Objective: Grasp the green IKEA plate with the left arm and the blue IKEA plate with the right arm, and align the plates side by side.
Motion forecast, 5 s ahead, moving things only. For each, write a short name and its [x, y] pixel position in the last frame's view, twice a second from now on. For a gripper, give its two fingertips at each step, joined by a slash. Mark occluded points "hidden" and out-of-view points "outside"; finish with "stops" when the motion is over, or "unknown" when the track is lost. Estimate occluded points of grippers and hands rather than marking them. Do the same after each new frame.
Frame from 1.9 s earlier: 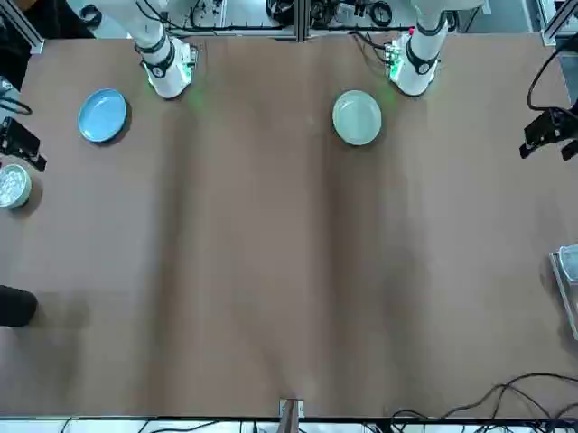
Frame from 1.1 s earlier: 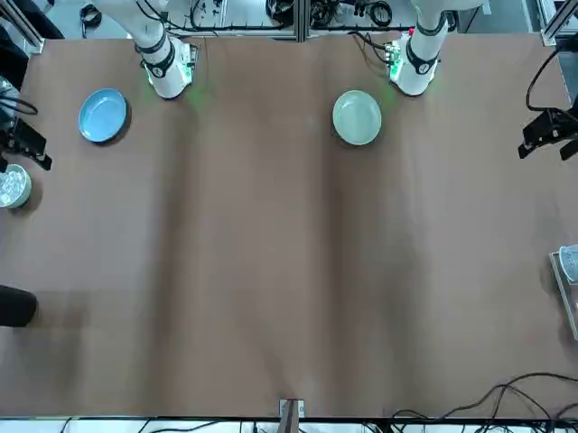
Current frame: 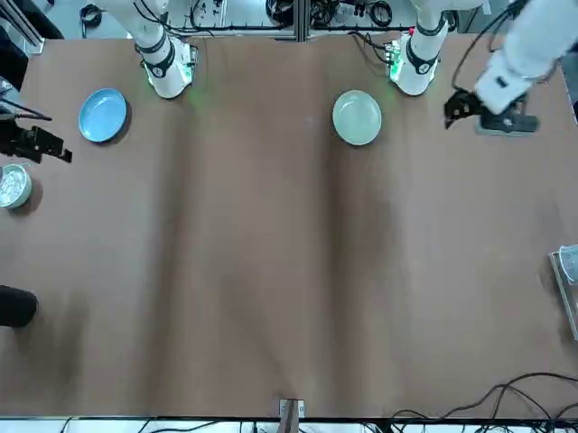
blue plate: [102, 115] [102, 115] [102, 115] [103, 115] [104, 115] [104, 118] [105, 123] [110, 130] [115, 138] [123, 149] [131, 159]
green plate: [357, 117] [357, 117] [357, 117] [357, 117] [357, 117] [357, 117] [356, 117] [354, 118] [349, 120] [342, 124] [338, 130]
left gripper: [70, 162]/[39, 162] [82, 149]/[71, 151] [85, 136]/[82, 139] [93, 129]/[91, 133] [101, 124]/[99, 129] [105, 125]/[104, 130] [108, 130]/[107, 136] [113, 137]/[111, 143] [118, 146]/[116, 152] [126, 158]/[124, 163] [135, 168]/[133, 174]
right gripper: [446, 127]/[480, 129] [395, 128]/[411, 132] [361, 132]/[368, 135] [342, 130]/[347, 133] [336, 129]/[341, 131] [333, 129]/[338, 132] [332, 130]/[336, 133] [330, 132]/[334, 135] [327, 135]/[331, 137] [322, 138]/[327, 141] [320, 146]/[325, 148]

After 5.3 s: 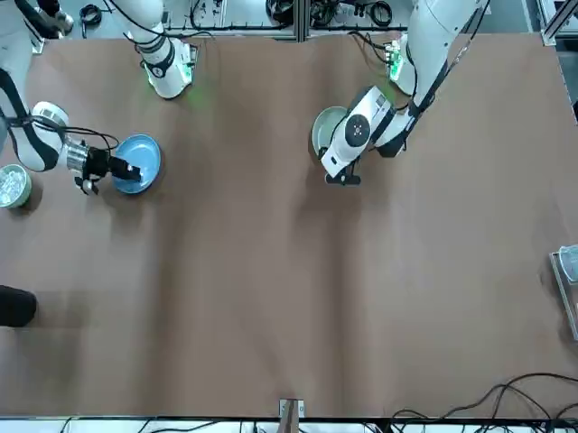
blue plate: [136, 164] [140, 169] [147, 179] [155, 188] [159, 193] [164, 197] [171, 202] [178, 208] [185, 213] [187, 215] [191, 218]
green plate: [337, 135] [336, 142] [335, 151] [331, 167] [327, 178] [321, 187] [314, 194] [305, 200] [300, 204] [300, 206] [302, 213]
left gripper: [141, 173]/[139, 180] [152, 181]/[150, 188] [163, 189]/[162, 196] [173, 195]/[172, 201] [178, 198]/[177, 206] [184, 203]/[183, 210] [191, 209]/[189, 216] [199, 213]/[197, 221] [205, 217]/[203, 225] [208, 221]/[205, 229] [211, 225]/[208, 233]
right gripper: [319, 153]/[324, 154] [318, 162]/[323, 162] [317, 171]/[322, 170] [314, 185]/[320, 183] [309, 196]/[314, 194] [300, 201]/[305, 200] [289, 205]/[295, 204] [280, 209]/[285, 208] [273, 216]/[279, 215] [273, 226]/[278, 224] [273, 231]/[279, 229]

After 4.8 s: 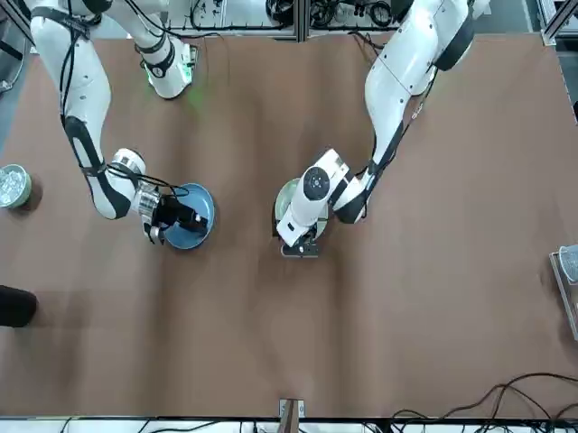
blue plate: [189, 216] [195, 220] [204, 226] [208, 229] [212, 232] [216, 235] [219, 237] [221, 239] [222, 241] [225, 244] [228, 247]
green plate: [302, 211] [302, 215] [302, 216] [302, 221] [302, 226] [303, 230] [303, 233] [303, 234] stops
left gripper: [209, 223]/[206, 231] [216, 227]/[212, 235] [228, 230]/[224, 238] [231, 234]/[227, 242] [235, 238]/[231, 246] [239, 243]/[235, 251] [243, 244]/[239, 252] [244, 248]/[240, 255] [247, 250]/[242, 257] [252, 248]/[247, 255] [256, 246]/[251, 254]
right gripper: [273, 229]/[278, 227] [274, 235]/[279, 232] [274, 236]/[279, 234] [273, 241]/[279, 239] [273, 246]/[278, 244] [273, 252]/[278, 250] [273, 255]/[278, 253] [272, 258]/[277, 257] [270, 260]/[276, 261] [268, 258]/[273, 262] [265, 257]/[271, 262]

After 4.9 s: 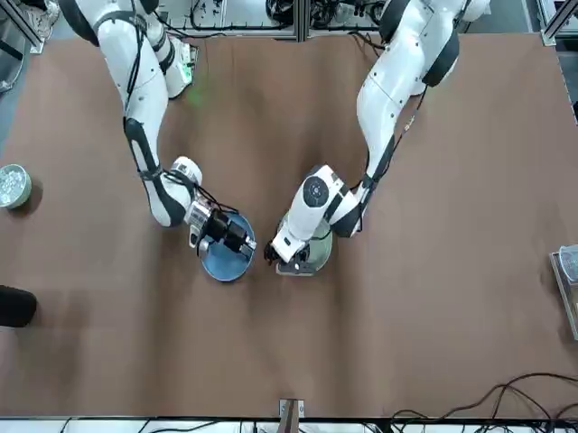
right gripper: [266, 257]/[271, 262] [264, 255]/[269, 261] [262, 253]/[267, 259] [261, 252]/[266, 259] [261, 253]/[266, 261] [261, 254]/[266, 262] [261, 255]/[266, 262] [260, 254]/[266, 261] [261, 253]/[266, 261] [263, 252]/[269, 259] [273, 248]/[280, 255]

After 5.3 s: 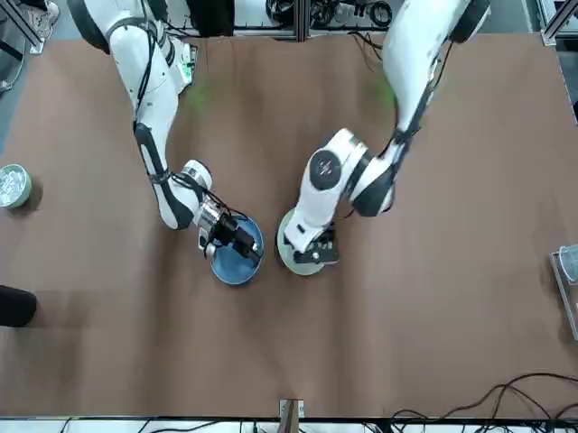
blue plate: [237, 251] [246, 255] [247, 255] [247, 255] stops
left gripper: [263, 255]/[258, 262] [271, 241]/[270, 255] [269, 239]/[272, 253] [271, 240]/[273, 254] [265, 255]/[260, 268] [259, 270]/[246, 281] [244, 279]/[228, 292] [224, 285]/[205, 301] [204, 290]/[182, 309] [150, 262]/[126, 289] [120, 222]/[90, 237]
right gripper: [284, 242]/[295, 249] [332, 242]/[352, 244] [368, 240]/[396, 243] [408, 226]/[444, 231] [437, 200]/[475, 206] [466, 175]/[506, 181] [479, 165]/[520, 171] [480, 165]/[522, 172] [481, 166]/[524, 172] [483, 164]/[525, 168] [488, 164]/[529, 165]

